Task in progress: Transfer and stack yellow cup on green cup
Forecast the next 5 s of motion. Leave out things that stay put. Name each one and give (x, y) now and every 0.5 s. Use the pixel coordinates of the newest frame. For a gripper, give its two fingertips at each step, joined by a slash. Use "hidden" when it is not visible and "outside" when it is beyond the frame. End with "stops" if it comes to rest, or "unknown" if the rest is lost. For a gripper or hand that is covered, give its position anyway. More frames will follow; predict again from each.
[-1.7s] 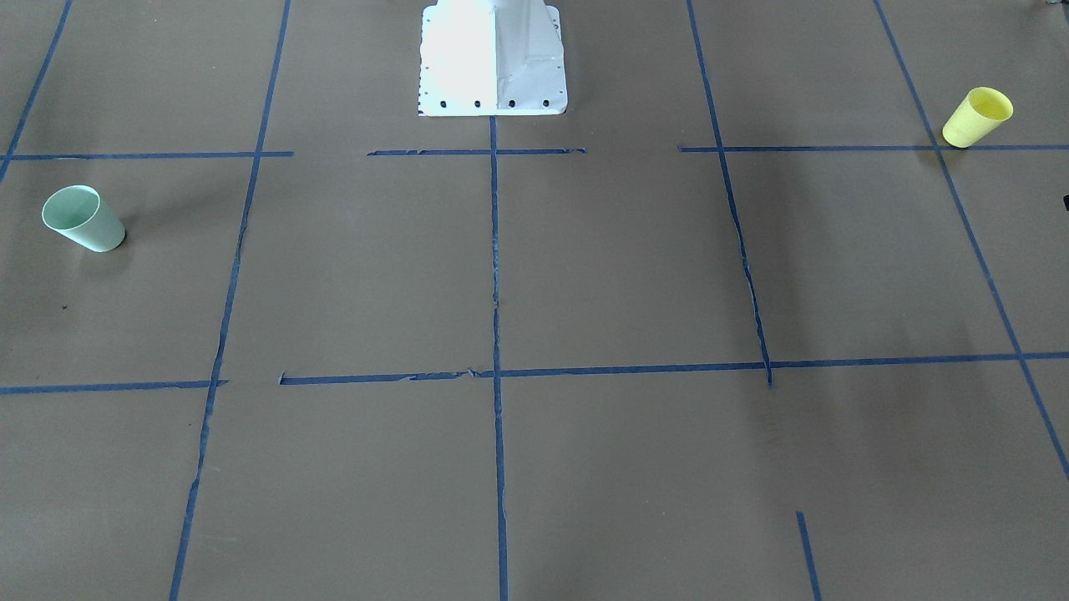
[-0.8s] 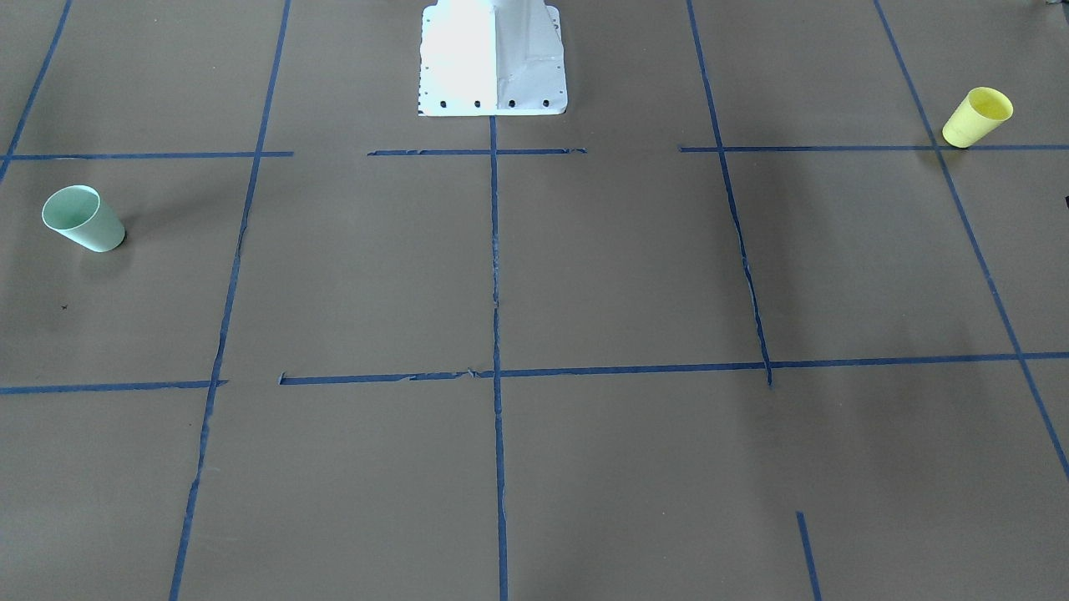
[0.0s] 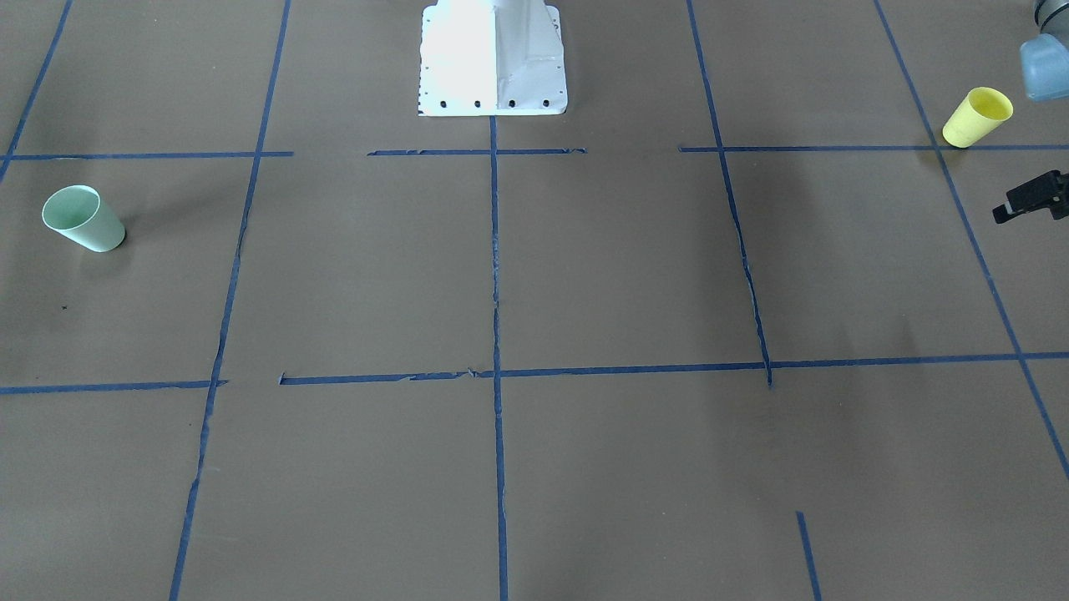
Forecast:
yellow cup: (977, 117) (977, 117) (977, 117) (977, 117) (977, 117) (977, 117) (979, 116) (988, 114) (1007, 132) (1026, 151) (1013, 213)
robot's left gripper: (1050, 216)/(996, 219) (993, 225)/(947, 257) (933, 208)/(906, 254) (940, 173)/(943, 222) (953, 124)/(980, 167) (960, 107)/(994, 143) (963, 107)/(997, 141) (979, 103)/(1010, 135) (1007, 92)/(1028, 118) (1026, 120)/(1036, 153) (1031, 216)/(1026, 255)
robot's right gripper: outside outside outside outside outside outside outside outside (2, 181)/outside (17, 184)/outside (21, 194)/outside

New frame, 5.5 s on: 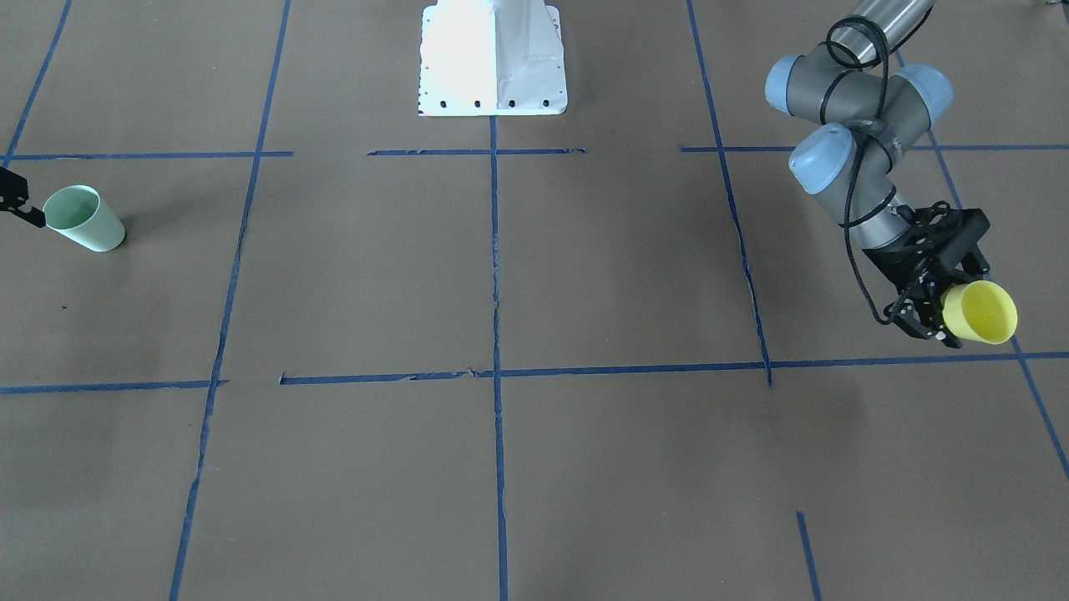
yellow cup: (975, 311) (845, 316) (715, 322) (653, 282) (592, 241) (532, 200) (515, 184) (508, 178) (503, 174) stops
robot's left gripper: (991, 309)/(962, 342) (900, 360)/(851, 377) (735, 350)/(684, 345) (609, 296)/(565, 278) (559, 258)/(522, 235) (540, 239)/(506, 216) (526, 222)/(492, 200) (520, 216)/(487, 194) (513, 209)/(479, 187) stops
robot's right gripper: (43, 224)/outside (143, 252)/(76, 278) (297, 244)/(232, 266) (401, 225)/(336, 245) (444, 205)/(379, 226) (478, 195)/(413, 213) (495, 189)/(432, 204) (507, 179)/(446, 193) (516, 177)/(456, 194) (518, 180)/(462, 204) (509, 187)/(479, 200)

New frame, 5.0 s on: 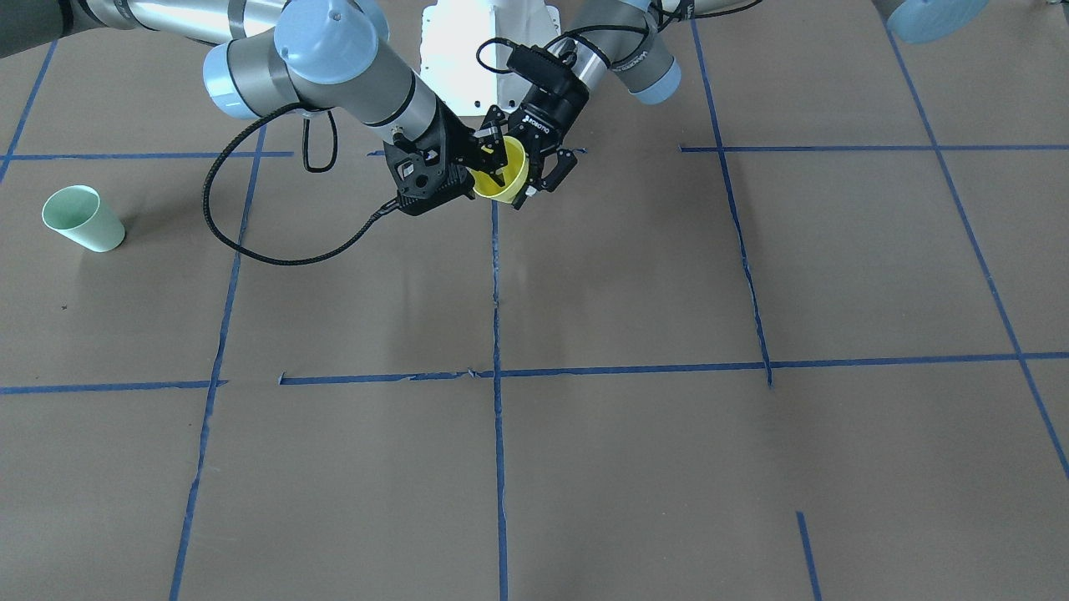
yellow cup: (503, 170) (504, 170) (506, 172) (494, 192) (468, 220) (390, 246) (264, 225) (139, 204) (46, 188) stops
robot's left gripper: (511, 206)/(478, 184) (511, 207)/(477, 185) (518, 205)/(472, 174) (517, 204)/(472, 174) (516, 202)/(470, 172) (497, 193)/(449, 160) (492, 195)/(441, 161) (512, 230)/(458, 200) (526, 245)/(472, 219) stops
robot's right gripper: (508, 187)/(480, 200) (501, 191)/(492, 195) (497, 195)/(492, 197) (493, 205)/(490, 206) (464, 236)/(461, 237) (385, 281)/(382, 281) (246, 287)/(243, 286) (97, 238)/(93, 237) (26, 193)/(23, 193) stops

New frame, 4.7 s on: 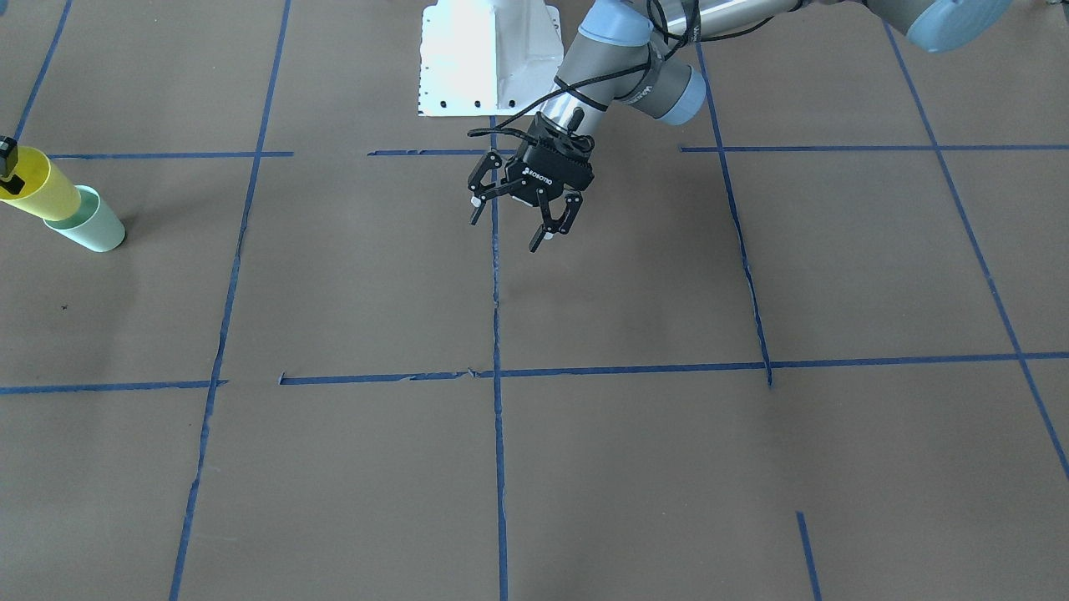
yellow cup: (37, 184) (47, 192) (63, 204) (74, 212) stops
robot's left gripper: (528, 248)/(475, 223) (529, 248)/(475, 223) (537, 253)/(484, 229) (621, 287)/(566, 275) (759, 309)/(701, 299) (929, 308)/(867, 294) outside/(1039, 261) outside outside outside/(1067, 188) outside/(1062, 187)
robot's right gripper: (21, 191)/(18, 190) (28, 193)/(17, 192) (47, 196)/(1, 191) (44, 213)/outside outside outside outside outside outside outside outside

